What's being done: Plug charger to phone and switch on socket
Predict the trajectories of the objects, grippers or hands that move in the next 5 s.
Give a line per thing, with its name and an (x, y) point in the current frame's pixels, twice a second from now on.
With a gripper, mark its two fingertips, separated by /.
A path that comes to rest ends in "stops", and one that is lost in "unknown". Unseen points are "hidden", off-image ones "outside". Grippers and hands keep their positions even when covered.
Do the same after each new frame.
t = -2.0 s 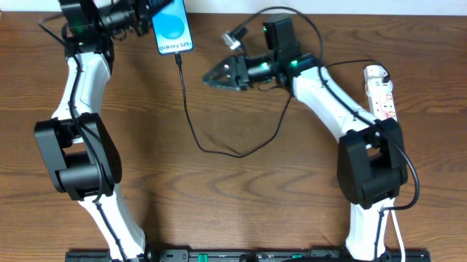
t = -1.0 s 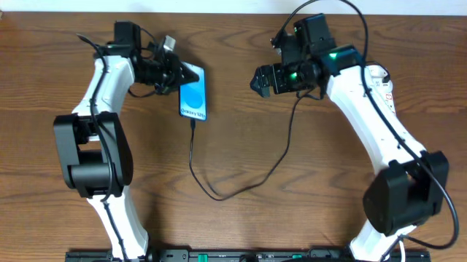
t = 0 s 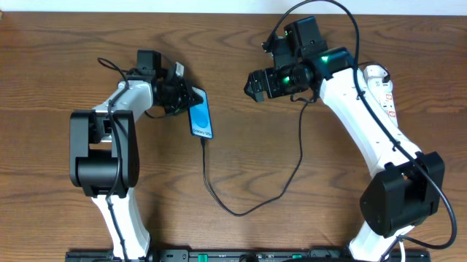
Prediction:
blue-screen smartphone: (199, 113) (202, 117) (204, 120) stops
robot's left gripper: (201, 100)/(202, 100) (201, 110)/(205, 107) (199, 112)/(207, 106) (189, 116)/(202, 108) (175, 121)/(191, 114) (148, 97)/(172, 86) (130, 90)/(161, 77) (113, 87)/(148, 73) (104, 88)/(140, 73) stops
robot's right gripper: (247, 91)/(278, 84) (245, 92)/(275, 84) (245, 93)/(275, 85) (245, 94)/(276, 85) (247, 95)/(278, 86) (249, 94)/(278, 86) (250, 94)/(278, 86) (249, 94)/(278, 85) (248, 94)/(279, 84) (249, 94)/(280, 84) (265, 93)/(296, 87)

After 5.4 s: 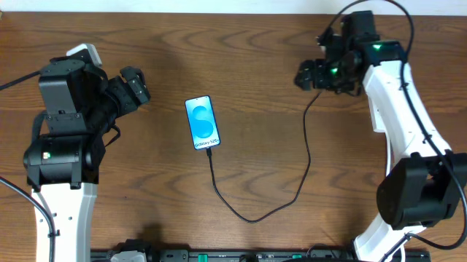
robot's right gripper: (296, 82)/(324, 83) (350, 78)/(350, 78) (394, 85)/(394, 85) (404, 89)/(404, 89) (400, 91)/(400, 91) (399, 93)/(399, 93) (398, 94)/(398, 94) (394, 94)/(394, 94) (392, 95)/(392, 95) stops

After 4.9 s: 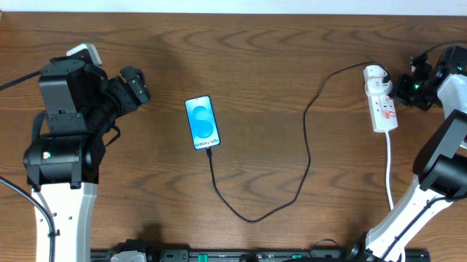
robot's right gripper: (390, 95)/(390, 95) (389, 95)/(389, 95) (388, 96)/(388, 96) (388, 96)/(388, 96) (390, 92)/(390, 92) (389, 93)/(389, 93) (391, 93)/(391, 93) (391, 95)/(397, 98) (390, 96)/(403, 102) stops

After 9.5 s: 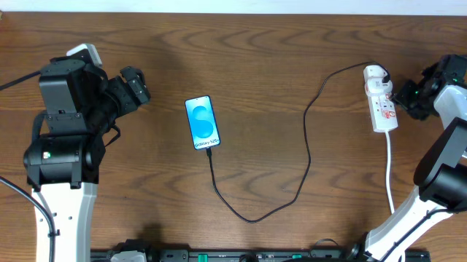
robot's right gripper: (394, 98)/(404, 106) (393, 96)/(402, 104) (393, 97)/(398, 101) (392, 93)/(392, 93) (402, 95)/(402, 95) (394, 93)/(394, 93) (394, 95)/(394, 95) (392, 95)/(392, 95) stops

